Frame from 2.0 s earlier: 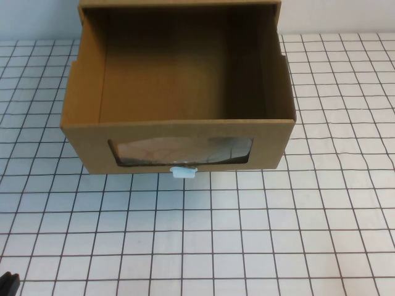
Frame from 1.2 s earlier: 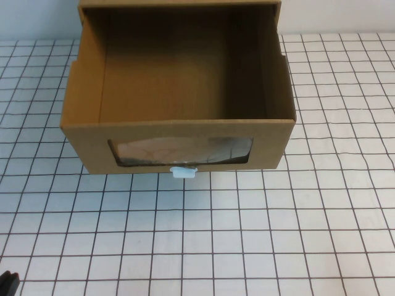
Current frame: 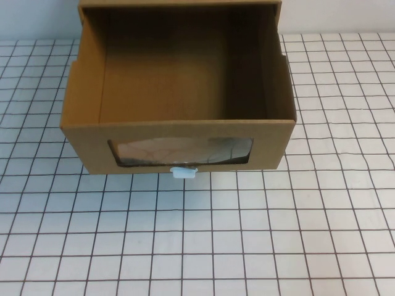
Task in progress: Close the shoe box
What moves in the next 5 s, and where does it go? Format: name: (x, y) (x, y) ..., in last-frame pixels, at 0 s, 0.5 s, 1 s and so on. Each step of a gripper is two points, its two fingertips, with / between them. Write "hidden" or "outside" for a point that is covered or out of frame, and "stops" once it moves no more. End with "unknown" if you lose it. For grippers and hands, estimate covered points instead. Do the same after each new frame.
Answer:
brown cardboard shoe box drawer: (178, 90) (178, 90) (178, 90) (178, 90) (178, 90) (178, 90) (179, 91) (180, 92) (181, 95) (181, 72) (183, 57)
robot's left gripper: outside outside outside outside outside outside outside stops
robot's right gripper: outside outside outside outside (393, 120)/(393, 120) (306, 140)/(306, 140) (200, 205)/(201, 201) (174, 240)/(174, 237) (143, 211)/(143, 210) (150, 137)/(150, 137) (148, 100)/(148, 100)

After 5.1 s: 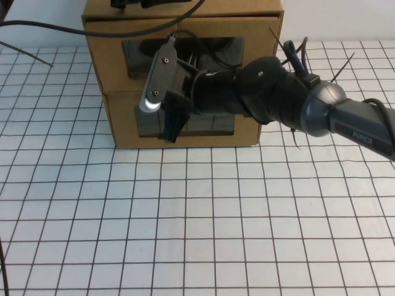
brown cardboard shoe box drawer: (183, 54) (182, 54) (180, 46) stops
robot's right gripper: (147, 99)/(147, 99) (143, 121)/(143, 121) (164, 2)/(164, 2) outside outside outside outside stops

